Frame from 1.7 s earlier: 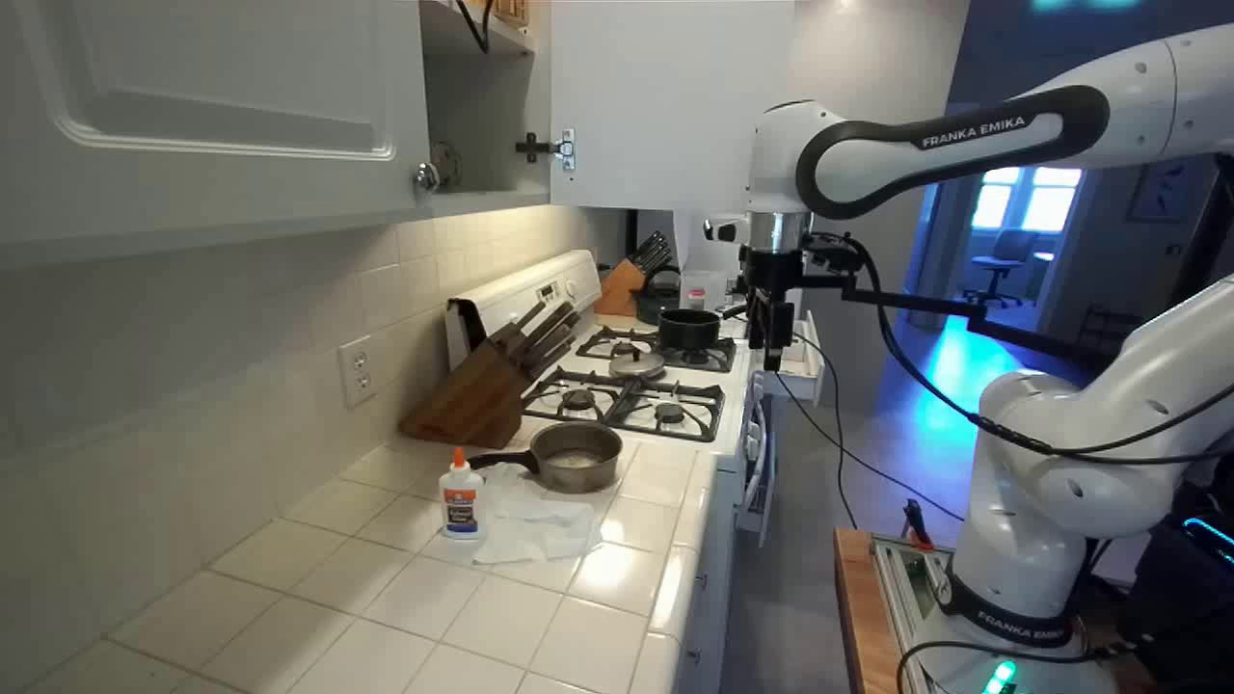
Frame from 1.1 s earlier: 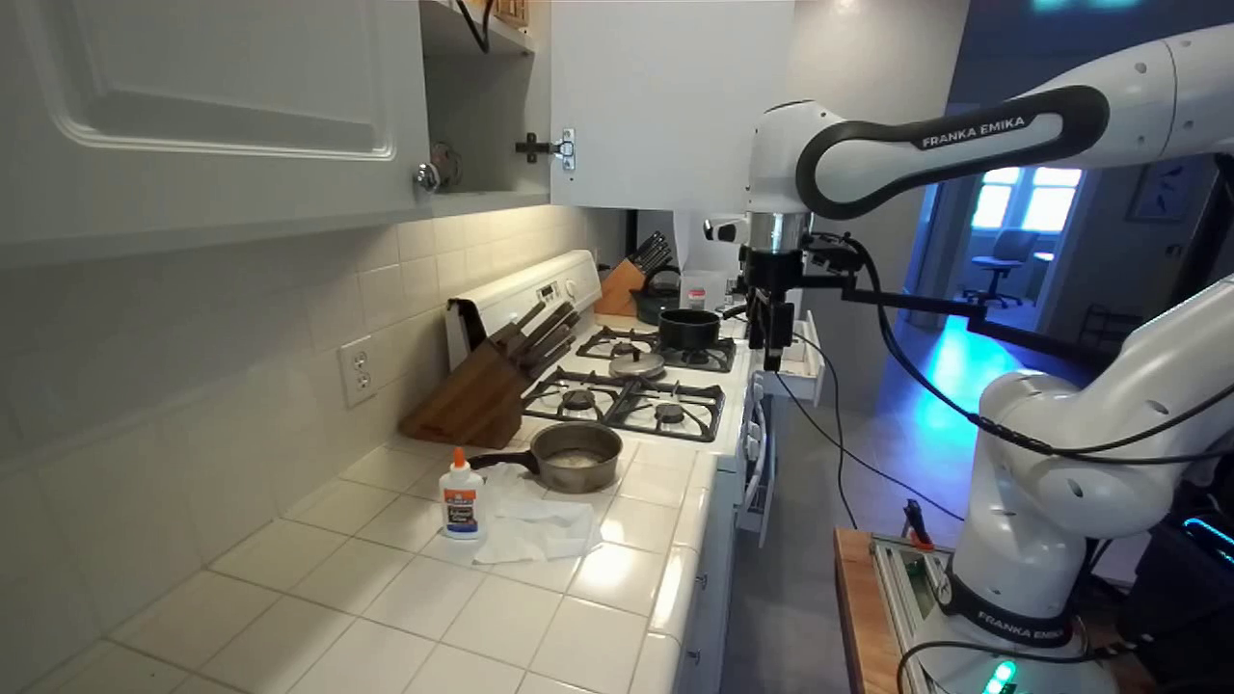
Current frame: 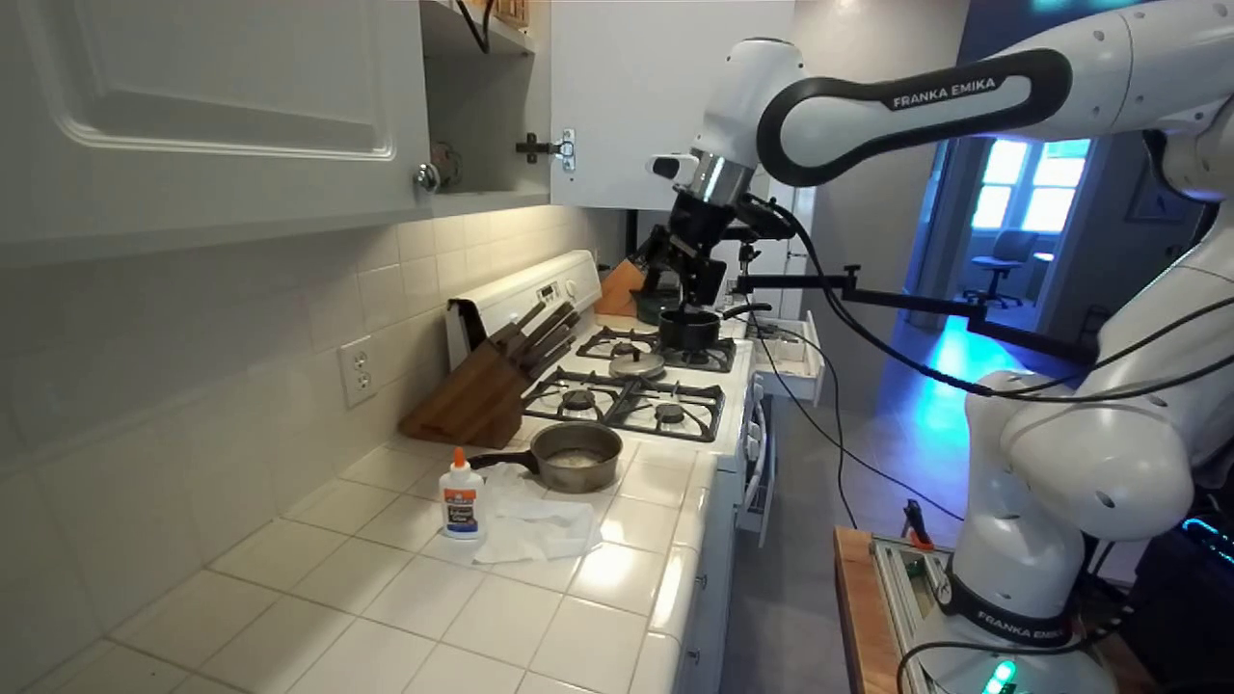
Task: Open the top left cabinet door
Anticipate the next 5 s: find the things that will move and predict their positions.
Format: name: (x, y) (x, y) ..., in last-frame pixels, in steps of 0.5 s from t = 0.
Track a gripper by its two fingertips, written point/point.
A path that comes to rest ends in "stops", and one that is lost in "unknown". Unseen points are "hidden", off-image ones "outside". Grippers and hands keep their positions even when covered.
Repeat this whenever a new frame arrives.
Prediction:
gripper: (648, 296)/(678, 324) (607, 272)/(651, 297) (597, 269)/(642, 293) (595, 265)/(637, 289) (569, 224)/(607, 251) (529, 198)/(572, 226) (488, 175)/(531, 202) (459, 168)/(502, 195) (441, 159)/(483, 187) (426, 155)/(464, 182) (413, 153)/(449, 179)

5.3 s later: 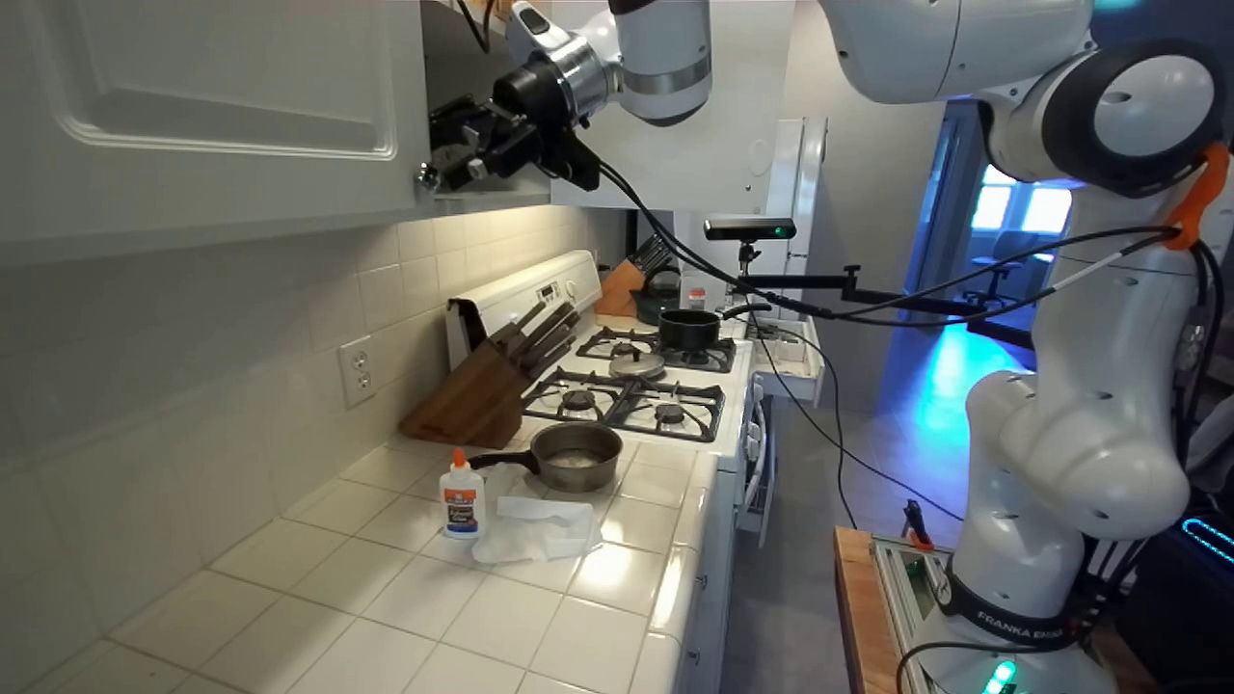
white cabinet door with round knob: (208, 120) (208, 120) (210, 120) (212, 120) (215, 121) (222, 121) (231, 121) (242, 122) (252, 123) (259, 123) (264, 123)
gripper: (410, 159)/(447, 185) (410, 162)/(447, 185) (413, 168)/(440, 181) (416, 170)/(443, 181) (422, 171)/(448, 182) (430, 172)/(457, 183) (445, 214)/(474, 225) (461, 237)/(488, 249) (482, 251)/(511, 263) (496, 253)/(527, 268) (504, 254)/(535, 274)

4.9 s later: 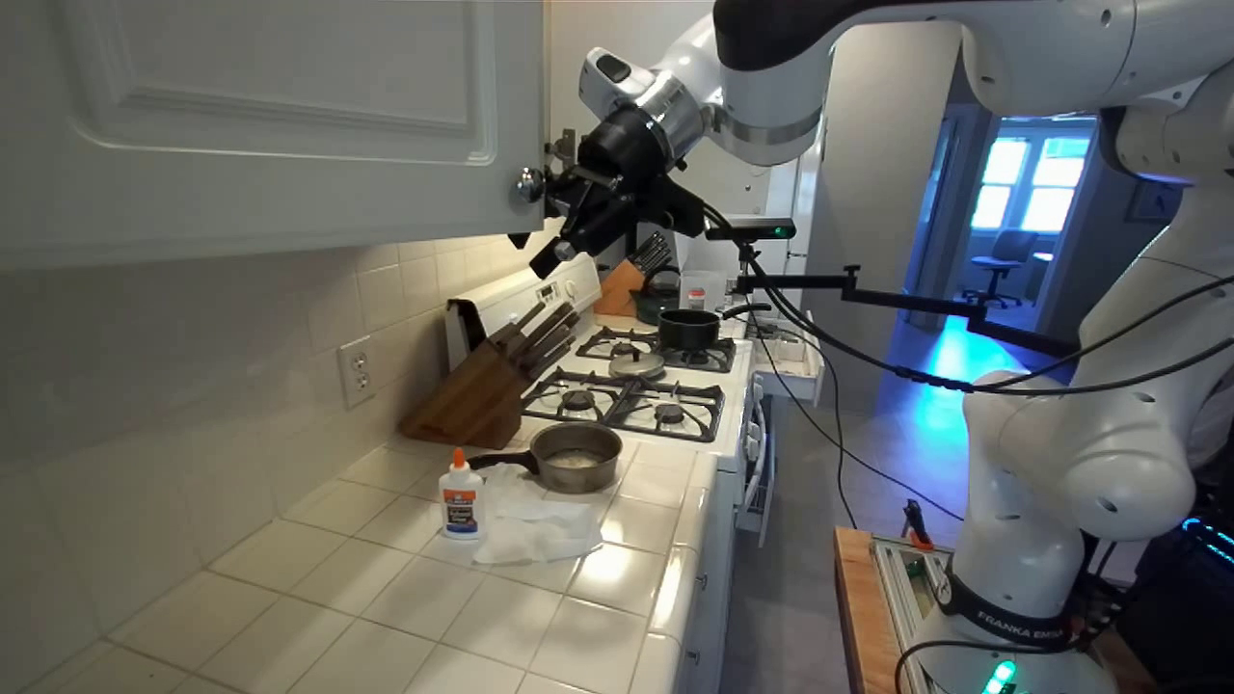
white cabinet door with round knob: (264, 123) (266, 123) (271, 124) (275, 125) (296, 127) (336, 132) (357, 135) (360, 135) (367, 137) stops
gripper: (504, 254)/(535, 273) (504, 253)/(534, 274) (505, 254)/(537, 275) (519, 256)/(554, 279) (537, 262)/(580, 287) (566, 268)/(626, 298) (575, 289)/(653, 325) (563, 276)/(666, 323) (561, 285)/(686, 337) (560, 294)/(686, 342) (558, 306)/(682, 350)

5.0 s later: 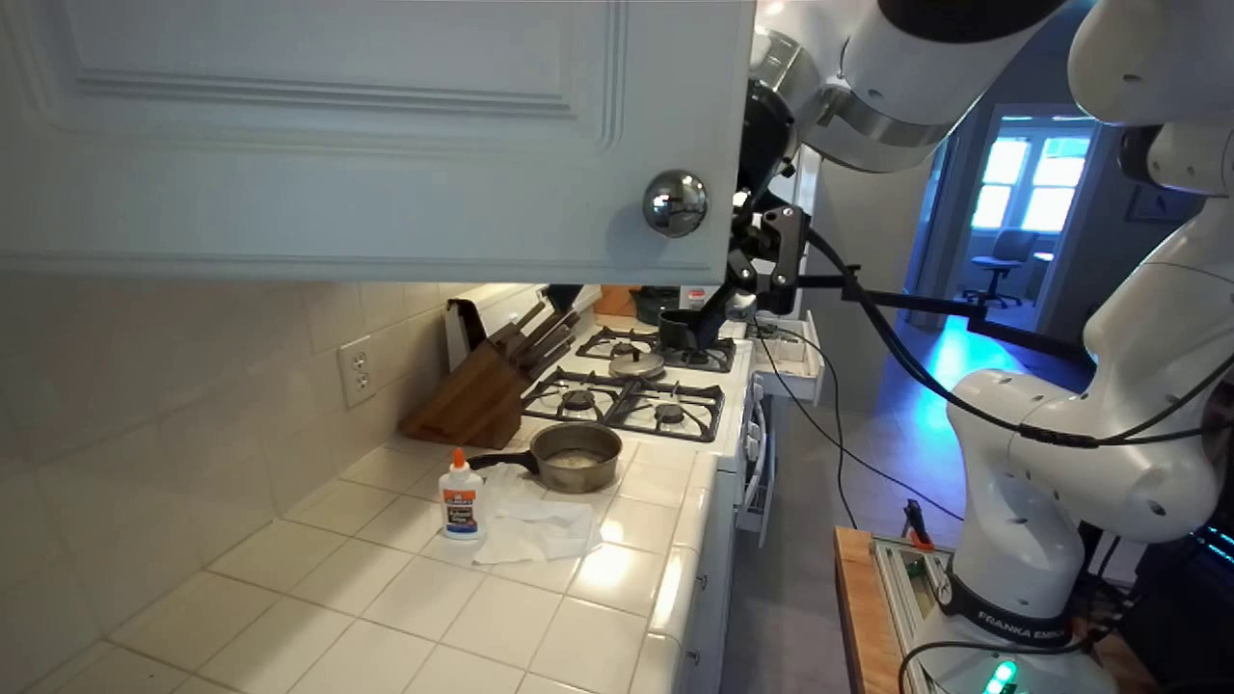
white cabinet door with round knob: (372, 139) (386, 143) (399, 147) (400, 148) (401, 148) (401, 148) (400, 148) (400, 149) (403, 150) (421, 161) (431, 189)
gripper: (558, 306)/(682, 350) (556, 331)/(685, 380) (550, 349)/(689, 407) (552, 356)/(689, 415) (554, 358)/(688, 418) (557, 359)/(685, 421) (565, 349)/(675, 416) (560, 345)/(666, 417) (552, 353)/(668, 426) (467, 325)/(545, 389) (365, 305)/(389, 361)

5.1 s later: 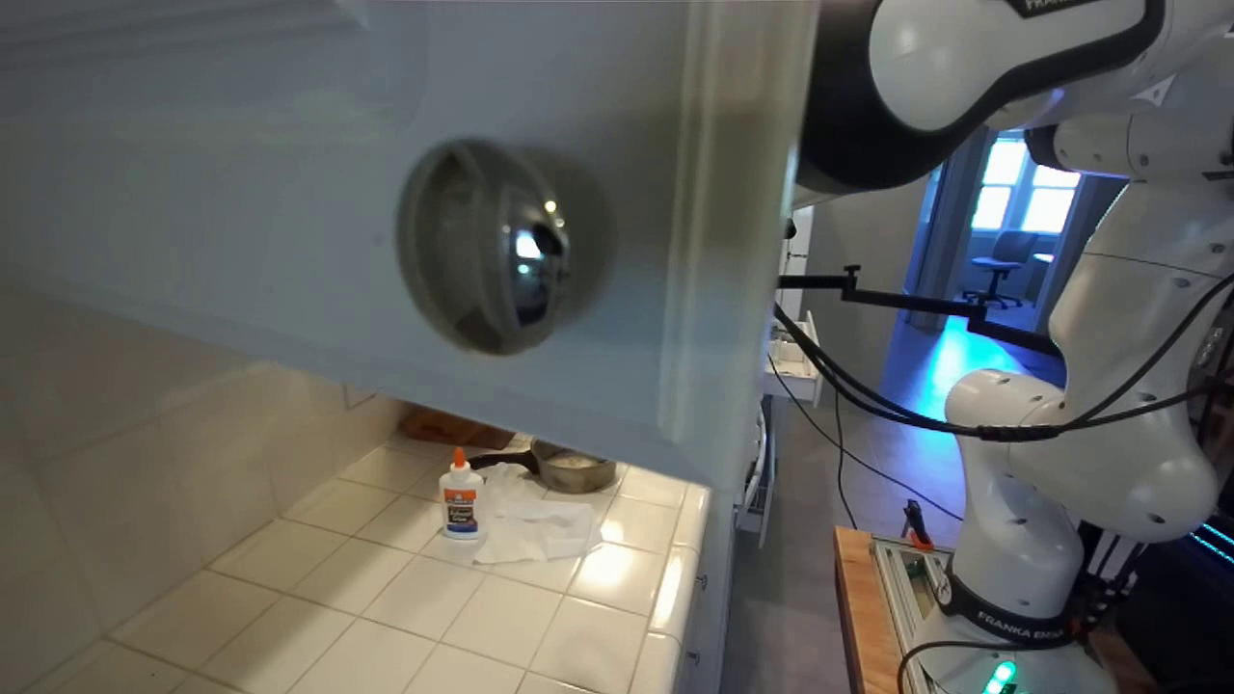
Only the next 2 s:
gripper: (362, 300)/(379, 354) (413, 270)/(387, 304) (516, 261)/(475, 283) (546, 269)/(488, 271) (581, 281)/(522, 267)

